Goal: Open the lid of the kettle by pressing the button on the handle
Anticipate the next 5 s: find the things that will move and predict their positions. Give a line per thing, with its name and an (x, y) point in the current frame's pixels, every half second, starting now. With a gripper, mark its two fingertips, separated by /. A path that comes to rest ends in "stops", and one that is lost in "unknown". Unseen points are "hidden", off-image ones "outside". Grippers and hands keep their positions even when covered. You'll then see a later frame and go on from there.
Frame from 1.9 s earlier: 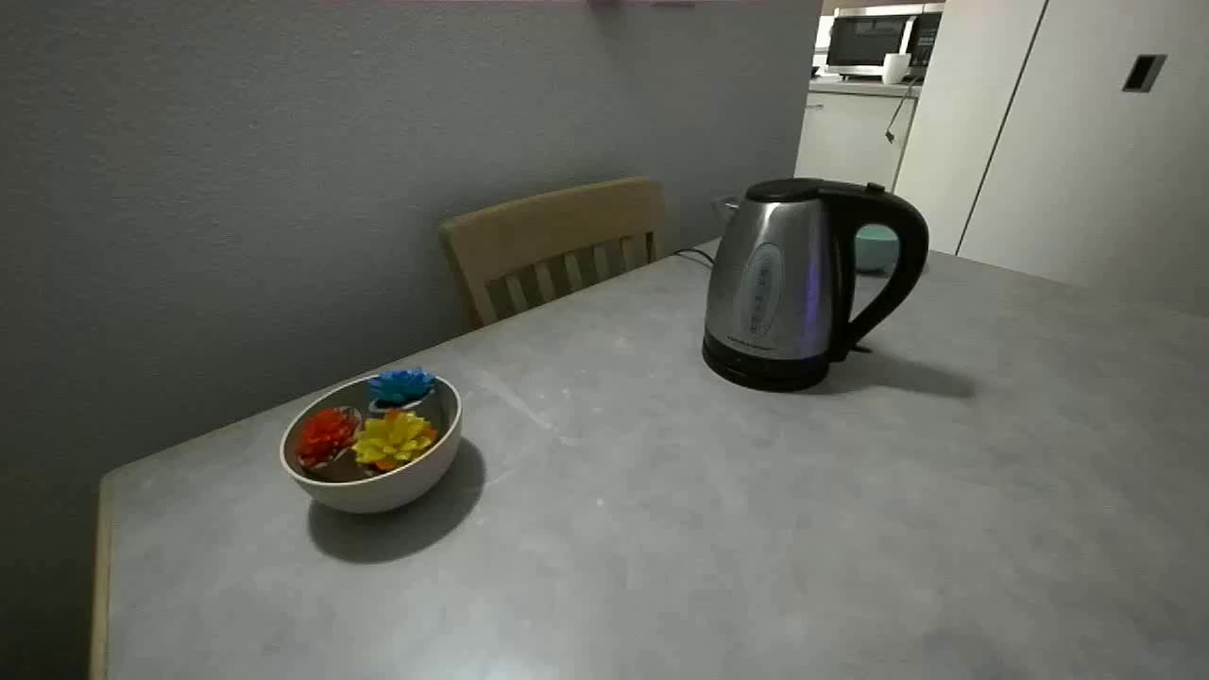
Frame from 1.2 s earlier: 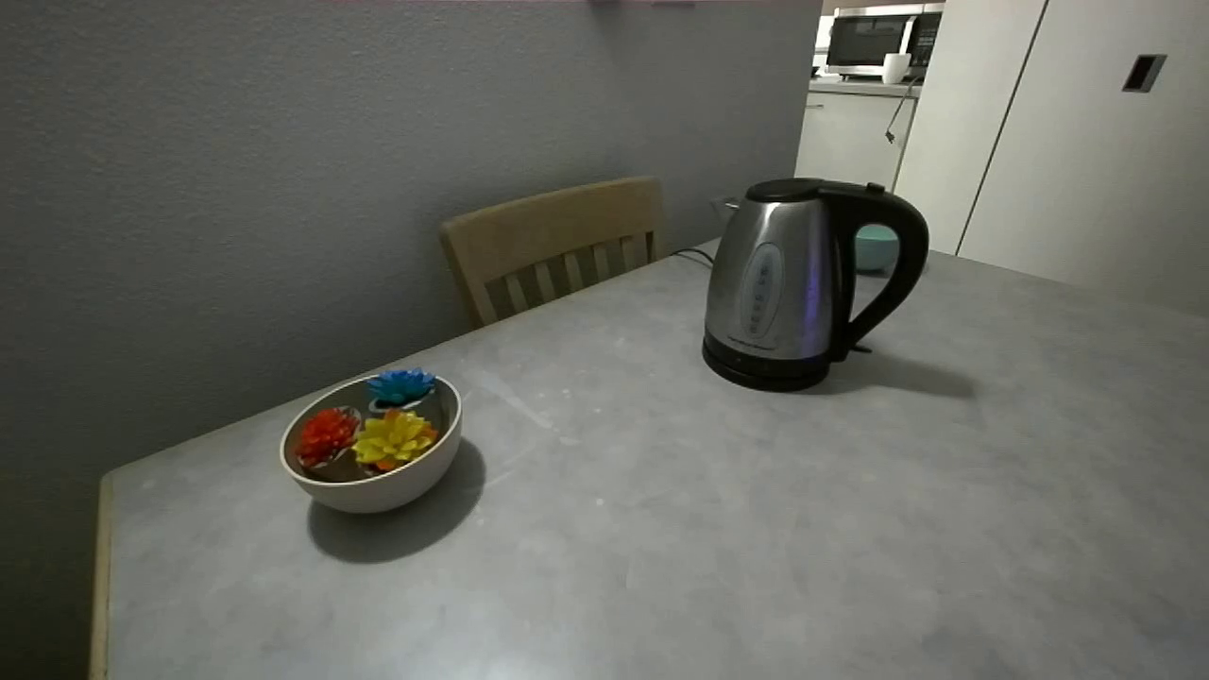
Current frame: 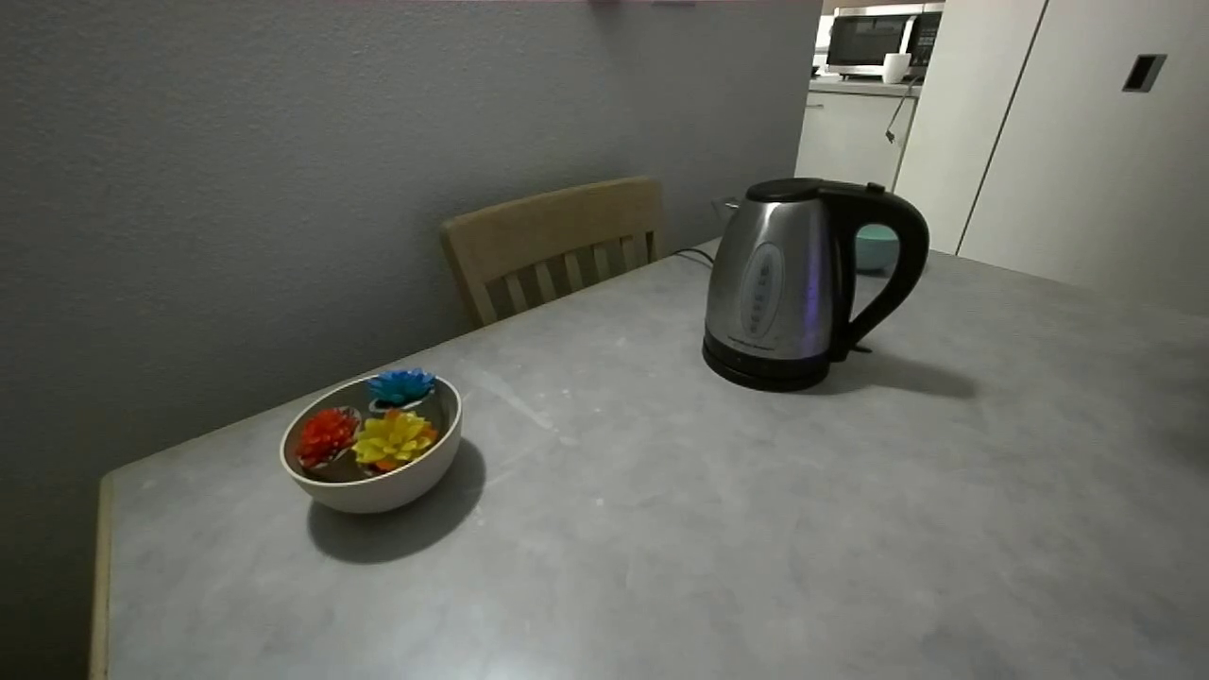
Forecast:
gripper: outside outside (943, 17)/(919, 14) (913, 63)/(907, 63) (899, 137)/(899, 138) (898, 164)/(898, 164) (907, 186)/(906, 186) (909, 232)/(908, 232) (907, 179)/(907, 179) (874, 162)/(874, 162) (872, 180)/(872, 180)

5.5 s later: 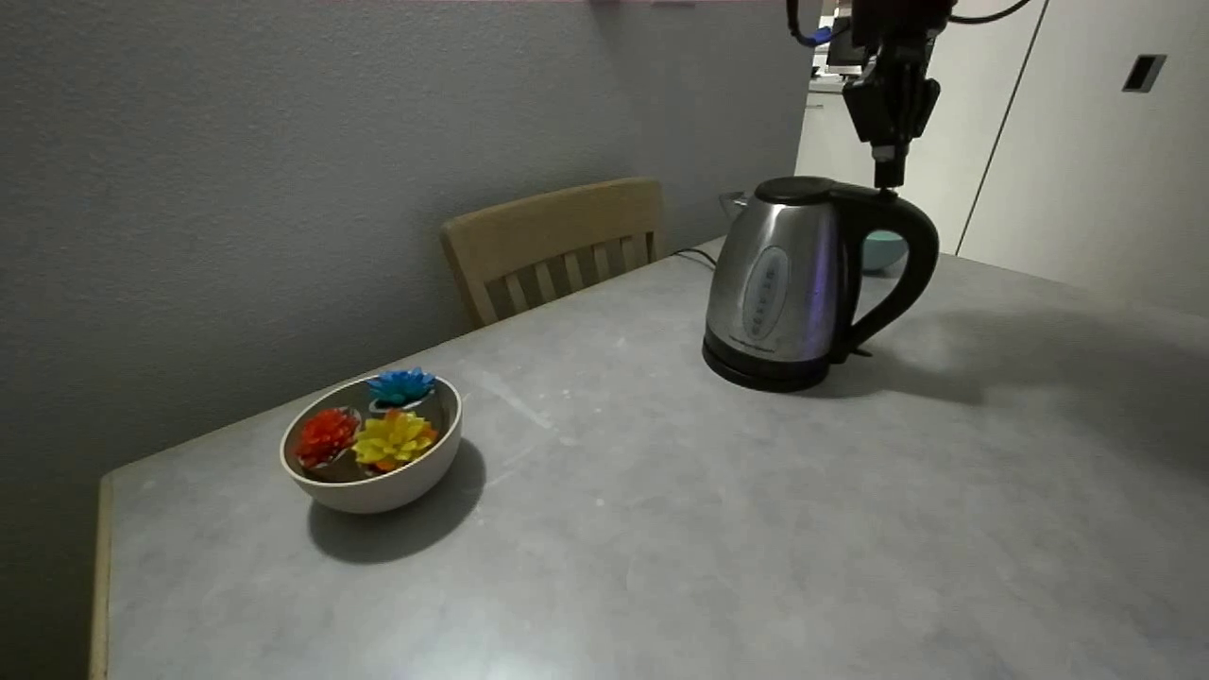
black kettle lid: (795, 187) (800, 186) (797, 187) (786, 189) (786, 189) (786, 189) (782, 189) (779, 189) (829, 145) (811, 148) (803, 149)
gripper: (889, 190)/(889, 190) (915, 203)/(914, 203) (868, 189)/(868, 189) (823, 142)/(823, 142) (856, 157)/(855, 157) (885, 179)/(884, 179) (884, 194)/(884, 194) (879, 194)/(879, 194) (901, 192)/(900, 192) (878, 188)/(877, 189) (875, 140)/(874, 141)

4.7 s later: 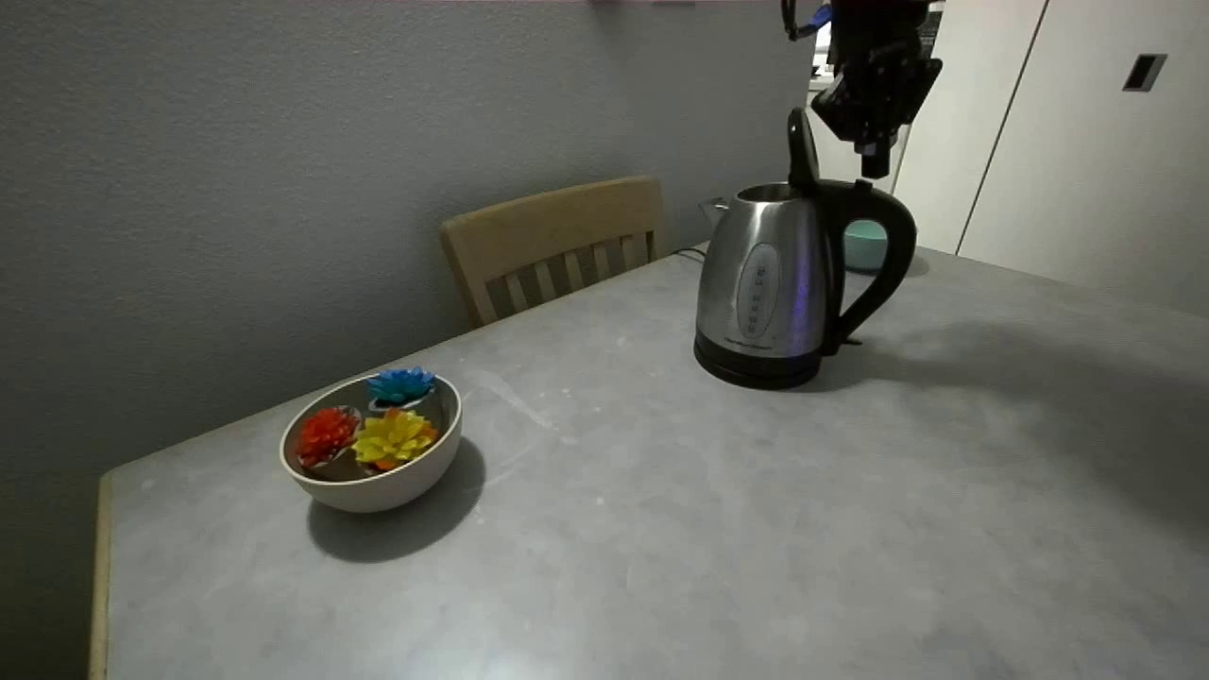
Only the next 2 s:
gripper: (874, 179)/(873, 179) (883, 94)/(882, 94) (893, 60)/(886, 62) (904, 65)/(854, 73) (940, 33)/(864, 38)

